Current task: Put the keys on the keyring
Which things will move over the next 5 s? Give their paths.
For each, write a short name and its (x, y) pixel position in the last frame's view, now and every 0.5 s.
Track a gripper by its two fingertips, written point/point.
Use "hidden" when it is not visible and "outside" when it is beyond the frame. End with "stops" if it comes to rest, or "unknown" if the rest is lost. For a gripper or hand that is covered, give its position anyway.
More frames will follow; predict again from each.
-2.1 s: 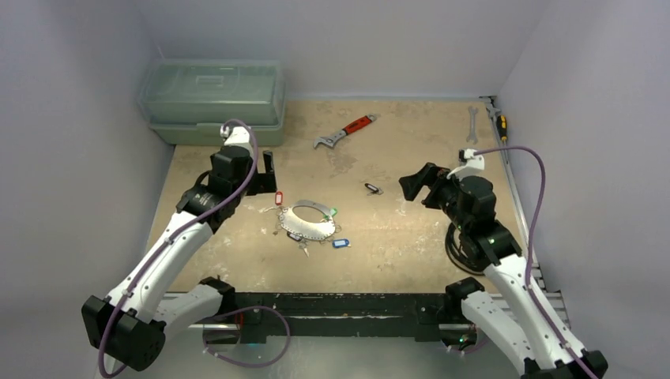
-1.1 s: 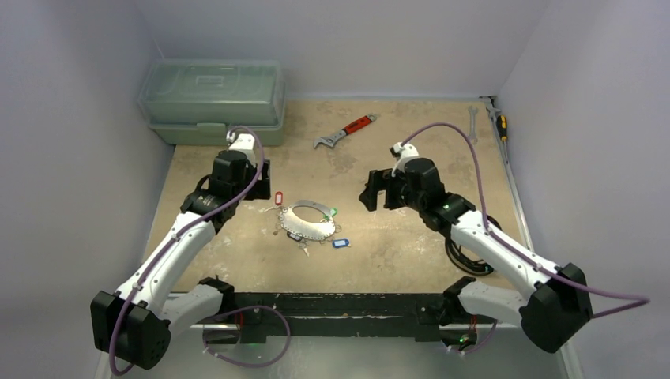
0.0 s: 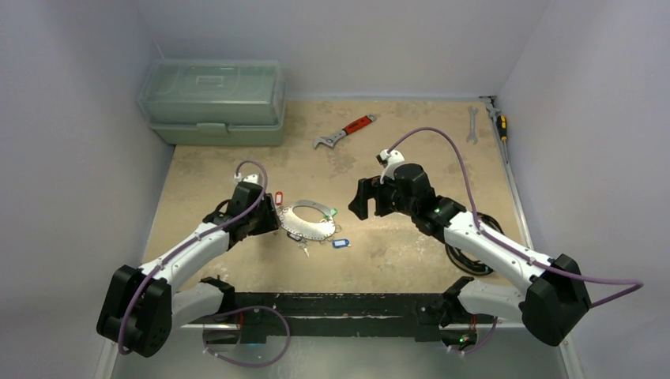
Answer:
metal keyring plate with tagged keys: (308, 221) (308, 221) (308, 220) (307, 220) (307, 220) (308, 217) (308, 215) (301, 212) (285, 217) (276, 237) (276, 237)
robot's left gripper: (266, 226)/(279, 223) (274, 225)/(280, 224) (276, 224)/(279, 224) (277, 222)/(278, 221) (275, 218)/(276, 218) (279, 214)/(281, 214) (283, 198)/(284, 198) (289, 195)/(291, 196) (297, 182)/(298, 182) (275, 188)/(292, 195) (253, 188)/(276, 193)
robot's right gripper: (350, 205)/(374, 197) (350, 206)/(374, 197) (350, 207)/(374, 198) (351, 208)/(375, 200) (351, 208)/(375, 200) (350, 211)/(372, 200) (347, 213)/(365, 196) (353, 220)/(364, 196) (354, 219)/(361, 192) (352, 206)/(365, 187) (331, 235)/(343, 218)

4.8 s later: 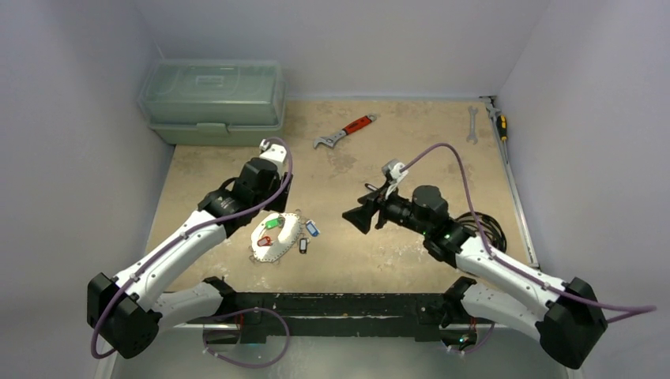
metal keyring plate with tagged keys: (276, 237) (276, 237) (276, 237) (276, 237) (276, 237) (277, 235) (279, 239) (287, 247) (304, 249) (319, 245) (326, 239)
robot's left gripper: (261, 190)/(282, 197) (230, 183)/(255, 184) (225, 182)/(251, 181) (225, 181)/(250, 181) (226, 181)/(250, 181) (226, 181)/(251, 181) (227, 181)/(251, 181) (237, 178)/(260, 180) (271, 182)/(288, 191) (300, 196)/(307, 209) (314, 208)/(316, 223)
robot's right gripper: (343, 214)/(357, 200) (309, 257)/(316, 235) (288, 274)/(290, 254) (276, 270)/(277, 256) (273, 266)/(273, 258) (273, 264)/(273, 263) (276, 266)/(276, 265) (283, 257)/(283, 257) (297, 237)/(297, 237) (314, 227)/(314, 227) (325, 214)/(325, 214)

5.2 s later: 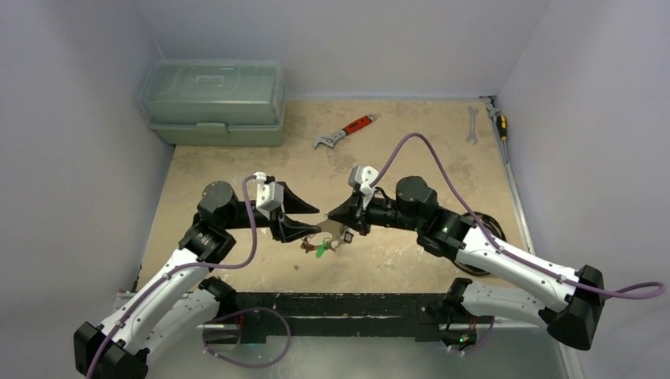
metal keyring plate with tagged keys: (327, 236) (329, 238) (332, 242) (337, 242) (340, 242) (342, 240) (344, 241) (344, 240) (344, 238) (346, 238) (351, 239)
robot's left gripper: (320, 211)/(321, 228) (326, 215)/(325, 227) (330, 220)/(329, 229) (332, 227)/(332, 229) (331, 226)/(331, 228) (331, 223)/(331, 225) (330, 223)/(330, 225) (330, 222)/(330, 224) (330, 220)/(330, 223) (331, 215)/(331, 222) (328, 194)/(328, 217)
robot's right gripper: (328, 214)/(328, 214) (331, 222)/(331, 222) (331, 226)/(331, 225) (330, 226)/(330, 226) (329, 225)/(333, 210) (342, 226)/(345, 210) (334, 232)/(336, 216) (328, 230)/(329, 223) (326, 227)/(326, 224) (327, 227)/(327, 227) (335, 228)/(335, 228)

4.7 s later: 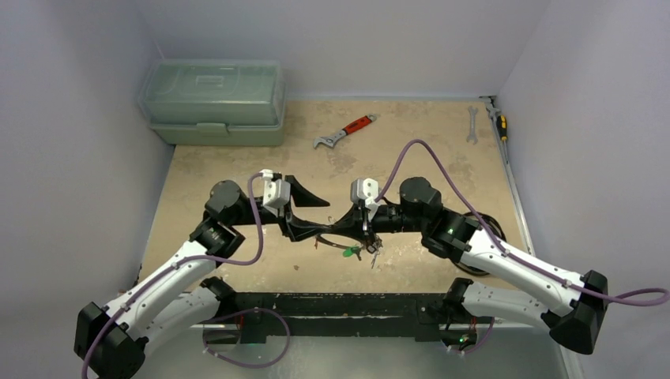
metal keyring plate with tagged keys: (348, 239) (355, 240) (357, 242) (359, 243) (359, 243) (358, 244) (356, 244) (352, 246) (350, 250) (353, 254) (348, 255)
robot's left gripper: (330, 204)/(331, 226) (328, 197)/(327, 219) (347, 212)/(342, 230) (349, 218)/(345, 231) (350, 218)/(345, 234) (351, 221)/(346, 234) (350, 228)/(349, 230) stops
robot's right gripper: (330, 228)/(330, 228) (338, 228)/(338, 228) (342, 234)/(342, 233) (344, 234)/(344, 233) (344, 234)/(344, 234) (344, 235)/(344, 235) (344, 235)/(344, 235) (348, 232)/(348, 232) (349, 236)/(350, 226) (349, 238)/(351, 219) (352, 238)/(353, 224)

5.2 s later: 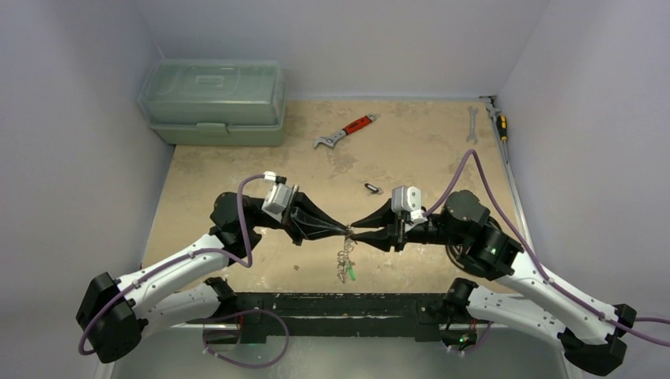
robot's left gripper: (348, 228)/(348, 230) (348, 227)/(348, 229) (349, 225)/(348, 227) (349, 223)/(349, 225) (351, 210)/(350, 224) (347, 206)/(346, 218) (346, 217)/(344, 228) (350, 225)/(349, 231) stops

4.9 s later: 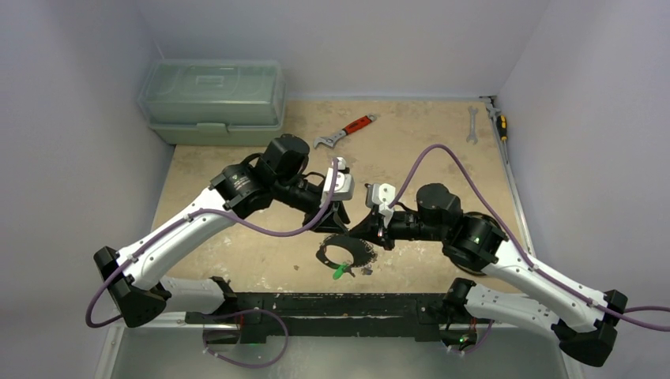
robot's left gripper: (351, 224)/(349, 233) (353, 228)/(352, 232) (355, 232)/(354, 234) (355, 235)/(355, 237) (355, 230)/(355, 232) (352, 228)/(351, 230) (350, 224)/(350, 226) (350, 221)/(349, 223) (344, 216)/(344, 218) (349, 211)/(349, 213) (351, 209)/(351, 210)
robot's right gripper: (349, 231)/(349, 231) (350, 232)/(350, 231) (351, 233)/(352, 233) (354, 238)/(356, 221) (364, 231)/(367, 219) (355, 228)/(356, 222) (352, 236)/(353, 227) (353, 233)/(354, 225) (349, 226)/(350, 220) (341, 225)/(341, 219) (344, 222)/(345, 218)

